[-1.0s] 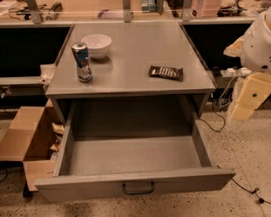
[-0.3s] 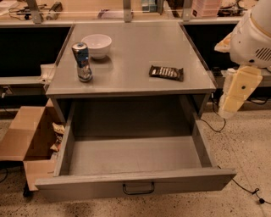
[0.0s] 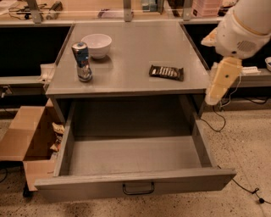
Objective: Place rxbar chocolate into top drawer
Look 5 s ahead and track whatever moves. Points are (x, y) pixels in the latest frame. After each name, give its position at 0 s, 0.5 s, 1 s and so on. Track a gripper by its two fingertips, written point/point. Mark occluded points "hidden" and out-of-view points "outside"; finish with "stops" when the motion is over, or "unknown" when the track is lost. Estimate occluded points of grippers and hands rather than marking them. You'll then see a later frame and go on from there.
robot gripper: (202, 43)/(211, 103) (188, 40)/(192, 89) (181, 41)/(180, 83) (177, 43)/(173, 83) (174, 45)/(167, 82) (173, 46)/(162, 81) (174, 50)/(161, 83) (170, 58)/(161, 82) (167, 64)/(161, 79) (166, 66)/(162, 77) (166, 67)/(162, 77)

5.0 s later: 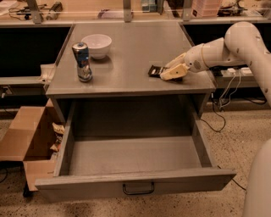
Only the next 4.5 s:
black rxbar chocolate bar: (166, 74) (167, 73) (167, 76) (166, 86) (163, 108) (162, 125) (153, 137) (141, 140) (136, 142) (138, 146)
robot gripper: (166, 67)/(162, 77) (167, 65)/(163, 77) (167, 67)/(163, 80) (165, 77)/(162, 90) (161, 100)/(160, 113) (159, 117)/(157, 130) (150, 128)/(150, 141) (138, 132)/(138, 145) (134, 134)/(133, 147) (133, 130)/(131, 149)

